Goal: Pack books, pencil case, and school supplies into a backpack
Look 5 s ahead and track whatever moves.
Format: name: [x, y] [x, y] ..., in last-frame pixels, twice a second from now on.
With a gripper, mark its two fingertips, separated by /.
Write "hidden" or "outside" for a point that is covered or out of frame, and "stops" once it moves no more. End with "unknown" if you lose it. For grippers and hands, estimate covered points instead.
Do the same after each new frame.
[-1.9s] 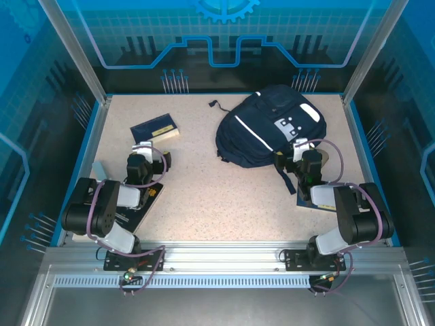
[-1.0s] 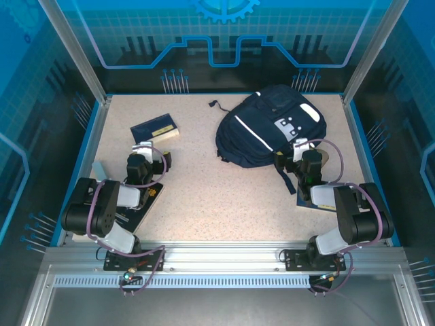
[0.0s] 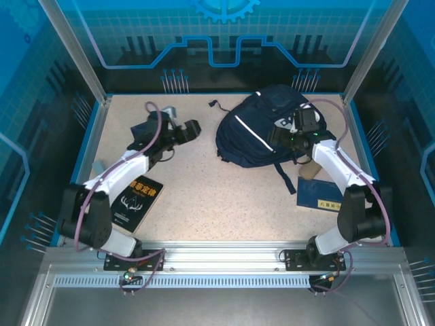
navy backpack: [270, 128] [270, 128] [258, 132] [230, 142] [225, 145] [220, 149] [220, 149] [218, 145] [220, 147] [219, 146] [217, 145]
left gripper: [197, 124]/[196, 130] [225, 132]/[222, 138] [234, 147]/[231, 152] [215, 173]/[212, 175] [223, 178]/[220, 177] [230, 183]/[227, 179] [235, 184]/[232, 180] [233, 179]/[232, 177] [222, 170]/[221, 168] [217, 164]/[216, 162] [213, 157]/[211, 156]
right gripper: [270, 133]/[273, 139] [266, 142]/[269, 147] [255, 153]/[259, 156] [234, 164]/[238, 166] [247, 160]/[252, 162] [261, 156]/[266, 158] [267, 158]/[272, 159] [268, 158]/[273, 160] [266, 156]/[271, 158] [259, 151]/[262, 153] [251, 147]/[254, 148]

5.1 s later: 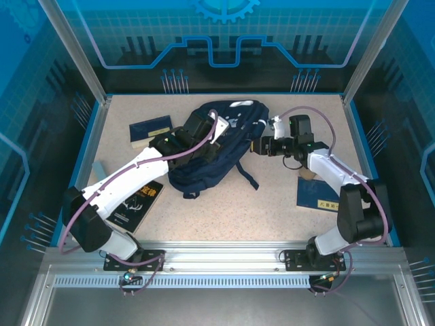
navy backpack: [217, 145] [217, 145] [218, 147] [224, 148] [230, 147] stops
left gripper: [213, 157]/[211, 156] [214, 157]/[213, 155] [218, 157]/[217, 155] [227, 153]/[224, 152] [229, 159]/[225, 158] [232, 166]/[227, 164] [234, 165]/[231, 164] [235, 158]/[233, 157] [236, 152]/[234, 151] stops
right gripper: [251, 145]/[254, 147] [247, 152]/[249, 154] [240, 167]/[241, 169] [248, 170]/[250, 172] [260, 165]/[262, 167] [262, 164]/[263, 166] [263, 165]/[264, 166] [248, 175]/[250, 176] [241, 176]/[244, 180] [252, 158]/[259, 167] [254, 154]/[263, 165]

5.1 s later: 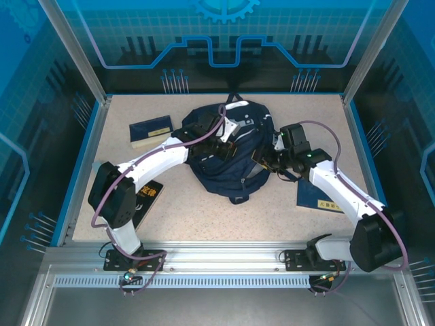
navy backpack: [230, 147] [227, 149] [221, 147] [220, 147] [220, 147] [220, 147] [217, 147] [215, 147] [216, 147] [218, 146] [221, 147]
left gripper: [235, 152]/[232, 151] [227, 149]/[220, 151] [229, 174]/[224, 174] [230, 175]/[225, 175] [227, 176]/[225, 176] [225, 176]/[223, 176] [223, 177]/[220, 177] [214, 178]/[212, 178] [206, 180]/[204, 180] [202, 176]/[200, 176] [210, 178]/[208, 178]
right gripper: [253, 155]/[262, 166] [248, 155]/[253, 160] [239, 148]/[242, 151] [237, 147]/[240, 151] [237, 148]/[240, 151] [234, 148]/[237, 151] [223, 149]/[225, 152] [221, 149]/[224, 152] [230, 158]/[232, 160] [236, 162]/[238, 166] [240, 167]/[243, 172]

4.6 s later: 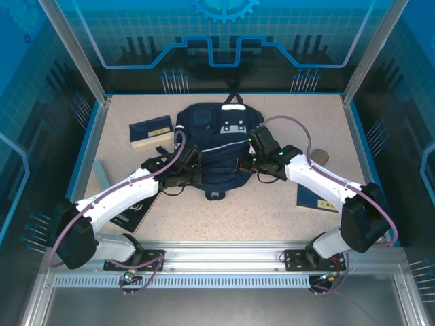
navy backpack: [218, 146] [221, 147] [225, 147] [228, 148] [228, 147] [229, 146] [226, 143] [223, 139] [222, 135] stops
black book with antler cover: [133, 202] [133, 202] [133, 202] [133, 202] [133, 202] [133, 202] [133, 202] [133, 202] [133, 202] [136, 201] [160, 195]
left gripper: [201, 175]/[199, 175] [212, 179]/[210, 178] [222, 182]/[220, 182] [233, 185]/[231, 185] [220, 185]/[218, 185] [209, 173]/[206, 173] [198, 156]/[195, 158] [181, 151]/[176, 156] [165, 172]/[155, 184] [165, 181]/[148, 201] [187, 176]/[168, 201]
right gripper: [237, 163]/[239, 166] [240, 168]/[245, 173] [244, 172]/[251, 180] [248, 177]/[257, 187] [253, 176]/[259, 183] [255, 172]/[261, 178] [244, 171]/[252, 179] [229, 165]/[241, 174] [223, 154]/[239, 165] [225, 152]/[243, 164] [224, 155]/[243, 166]

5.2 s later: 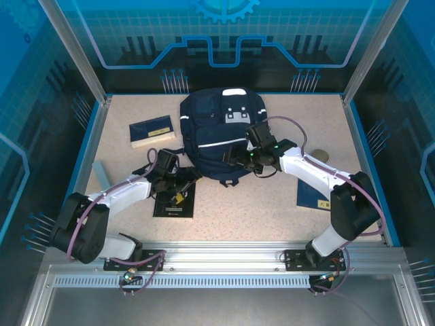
black book with antler cover: [175, 192] [175, 192] [175, 192] [175, 192] [177, 192] [181, 192] [188, 187] [189, 186] [188, 184] [182, 162] [185, 139]
left gripper: [200, 173]/[182, 199] [174, 168]/[155, 195] [169, 174]/[150, 198] [171, 181]/[153, 201] [173, 184]/[156, 202] [176, 186]/[161, 201] [182, 183]/[171, 197] [183, 183]/[175, 195] [182, 185]/[178, 191] [175, 166]/[173, 170] [179, 144]/[177, 150]
right gripper: [224, 157]/[243, 167] [195, 174]/[212, 180] [187, 182]/[198, 189] [187, 185]/[193, 192] [188, 185]/[195, 192] [193, 184]/[199, 190] [197, 181]/[204, 187] [199, 181]/[206, 186] [201, 179]/[211, 186] [209, 161]/[227, 170] [209, 148]/[221, 164]

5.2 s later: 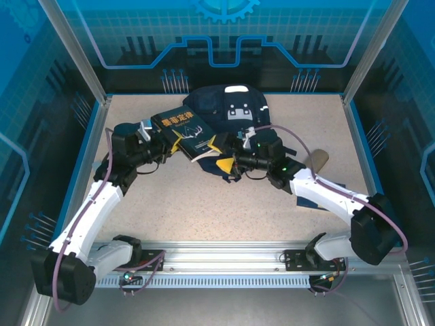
navy backpack: [226, 130] [226, 130] [226, 130] [226, 130] [226, 130] [226, 130] [226, 130] [228, 130] [233, 135] [238, 140] [237, 143]
black book with antler cover: [187, 132] [187, 130] [190, 133] [215, 140] [268, 149] [282, 157] [282, 159] [284, 156] [267, 147] [248, 140] [232, 139]
left gripper: [181, 137]/[179, 144] [182, 135]/[180, 142] [184, 137]/[181, 147] [197, 142]/[192, 153] [229, 141]/[223, 144] [239, 151]/[233, 150] [231, 153]/[229, 151] [231, 136]/[230, 134] [233, 131]/[231, 130] [235, 128]/[233, 126] [235, 128]/[233, 126]
right gripper: [208, 144]/[217, 163] [203, 137]/[207, 155] [208, 138]/[212, 150] [227, 143]/[231, 149] [275, 151]/[278, 155] [290, 158]/[293, 161] [290, 160]/[292, 163] [293, 158]/[295, 162] [275, 150]/[277, 153] [256, 142]/[258, 145] [242, 141]/[245, 144]

